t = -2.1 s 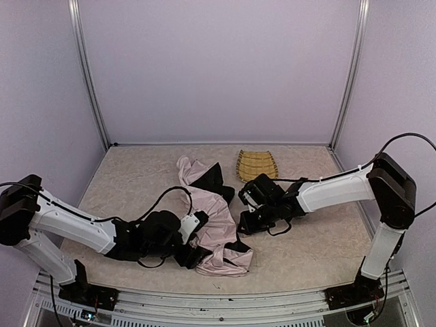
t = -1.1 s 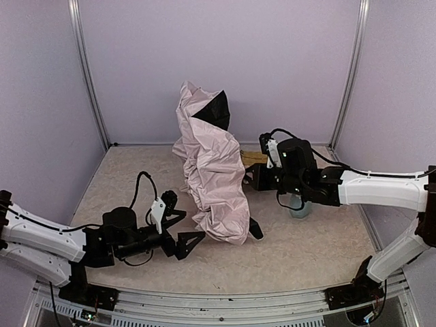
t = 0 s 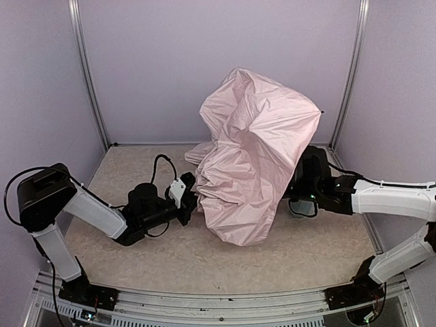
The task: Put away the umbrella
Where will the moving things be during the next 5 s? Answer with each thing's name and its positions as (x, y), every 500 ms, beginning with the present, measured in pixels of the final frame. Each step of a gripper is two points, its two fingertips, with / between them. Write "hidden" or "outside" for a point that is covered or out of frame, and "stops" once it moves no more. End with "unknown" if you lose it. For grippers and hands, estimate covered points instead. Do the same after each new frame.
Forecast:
pink and black umbrella: (252, 155) (257, 190) (233, 217) (225, 239) (221, 237) (221, 231) (214, 233) (207, 235) stops
robot's left gripper: (202, 194)/(203, 195) (203, 186)/(204, 187) (169, 171)/(193, 183) (180, 164)/(204, 185) (239, 266)/(236, 305) (236, 238)/(236, 238) (200, 189)/(200, 189) (201, 206)/(201, 206) (201, 209)/(202, 209) (201, 212)/(201, 212) (197, 208)/(208, 218)
robot's right gripper: (250, 183)/(255, 183) (251, 190)/(256, 190) (244, 230)/(250, 229) (240, 236)/(246, 235) (236, 235)/(241, 234) (236, 236)/(241, 236) (232, 242)/(237, 241) (237, 247)/(248, 245) (199, 238)/(216, 229) (205, 243)/(214, 239) (205, 236)/(205, 236)

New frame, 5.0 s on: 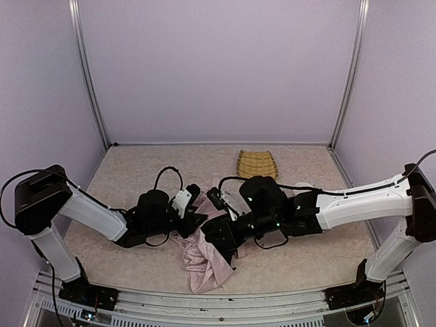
pink and black umbrella: (208, 240) (199, 228) (195, 219) (199, 220) (208, 223) (214, 222) (216, 225) (214, 228) (211, 225) (211, 222) (209, 227)
robot's left gripper: (199, 210)/(207, 217) (175, 183)/(196, 200) (168, 201)/(189, 221) (186, 197)/(203, 211) (206, 223)/(215, 233) (207, 223)/(217, 233) (193, 207)/(205, 221) (193, 211)/(208, 221) (198, 212)/(211, 220) (192, 210)/(208, 218) (162, 180)/(187, 190)
robot's right gripper: (206, 239)/(206, 239) (211, 229)/(211, 229) (213, 227)/(213, 226) (205, 226)/(205, 226) (207, 192)/(208, 192) (216, 207)/(216, 207) (223, 219)/(223, 219) (213, 233)/(213, 233) (207, 189)/(207, 189) (215, 214)/(215, 214) (214, 219)/(214, 219)

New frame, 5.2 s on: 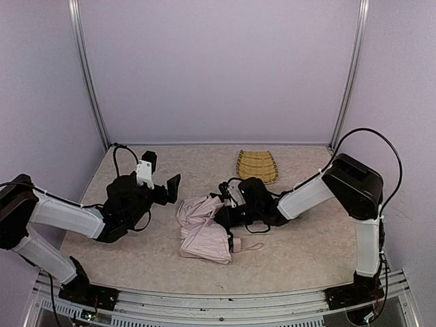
pink and black umbrella: (208, 228) (207, 230) (207, 233) (209, 233) (214, 232) (220, 231) (224, 229) (225, 229) (226, 229) (227, 229) (230, 231)
robot's left gripper: (153, 170)/(179, 176) (168, 177)/(192, 196) (200, 230)/(207, 265) (203, 234)/(205, 263) (210, 245)/(213, 264) (218, 246)/(220, 258) (221, 244)/(222, 254) (221, 244)/(221, 252) (221, 245)/(222, 252) (218, 231)/(221, 246) (188, 200)/(199, 218)
robot's right gripper: (214, 220)/(214, 220) (214, 222)/(214, 222) (211, 223)/(211, 223) (213, 223)/(213, 223) (216, 222)/(216, 222) (223, 209)/(243, 204) (237, 211)/(251, 187) (241, 259)/(238, 226) (233, 247)/(230, 232) (235, 248)/(234, 238) (239, 254)/(238, 245)

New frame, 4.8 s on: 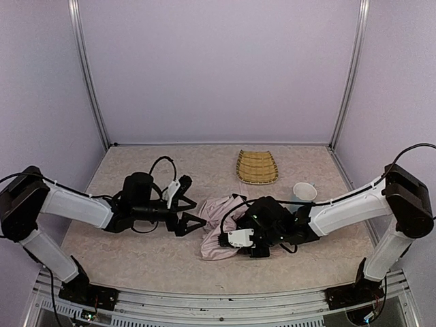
pink and black umbrella: (230, 230) (229, 234) (229, 237) (230, 240) (235, 235) (236, 227) (235, 227) (235, 227) (230, 230) (226, 241) (224, 247)
robot's left gripper: (196, 205)/(205, 223) (197, 224)/(206, 246) (218, 238)/(221, 269) (225, 244)/(227, 265) (225, 244)/(228, 257) (223, 239)/(227, 246) (224, 240)/(226, 246) (224, 240)/(225, 247) (204, 210)/(209, 228) (200, 230)/(203, 253) (214, 234)/(215, 263)
robot's right gripper: (238, 251)/(237, 242) (241, 261)/(240, 253) (240, 260)/(240, 255) (239, 260)/(239, 257) (248, 244)/(251, 235) (243, 249)/(243, 228) (238, 244)/(233, 221) (234, 238)/(232, 230) (232, 244)/(231, 235) (230, 260)/(229, 253) (226, 261)/(225, 256)

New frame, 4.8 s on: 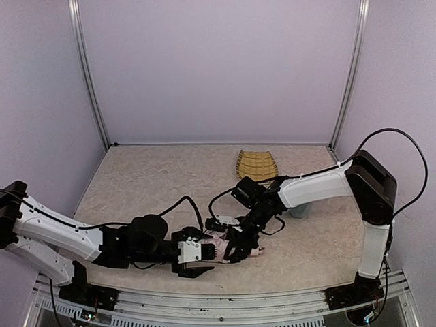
pink and black umbrella: (223, 247) (224, 247) (226, 246) (231, 241) (237, 237) (236, 237) (233, 239) (231, 246) (231, 250) (233, 249) (231, 244)
robot's left gripper: (211, 238)/(213, 267) (211, 238)/(212, 264) (215, 246)/(216, 259) (219, 245)/(221, 255) (225, 244)/(226, 251) (224, 247)/(225, 253) (204, 229)/(208, 249) (208, 239)/(209, 266) (222, 243)/(220, 270) (226, 245)/(225, 268) (225, 250)/(226, 260)
robot's right gripper: (227, 260)/(226, 254) (225, 261)/(224, 257) (230, 261)/(229, 254) (245, 251)/(248, 234) (244, 252)/(244, 225) (238, 247)/(237, 232) (235, 250)/(233, 238) (236, 262)/(234, 253) (234, 264)/(233, 258) (235, 259)/(235, 254) (237, 237)/(239, 220)

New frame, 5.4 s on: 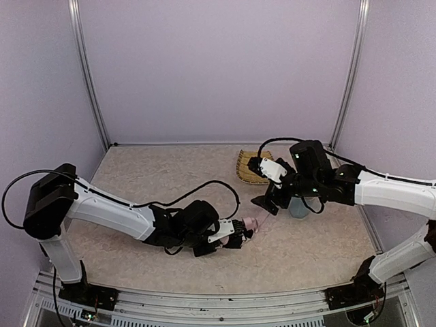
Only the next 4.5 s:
pink and black umbrella: (225, 235) (210, 204) (197, 177) (194, 177) (193, 187) (202, 187) (205, 188) (205, 195) (194, 197) (194, 191)
robot's left gripper: (216, 234)/(219, 242) (191, 182)/(197, 191) (175, 167)/(181, 177) (171, 166)/(177, 176) (173, 186)/(179, 195) (186, 182)/(192, 189) (197, 172)/(202, 182) (189, 188)/(195, 197) (174, 156)/(181, 163) (182, 180)/(187, 188)
robot's right gripper: (252, 201)/(265, 173) (251, 177)/(263, 145) (234, 202)/(241, 175) (226, 202)/(227, 198) (237, 204)/(237, 204) (231, 234)/(231, 234) (228, 220)/(228, 220) (237, 227)/(246, 206) (255, 208)/(270, 181) (252, 213)/(264, 183)

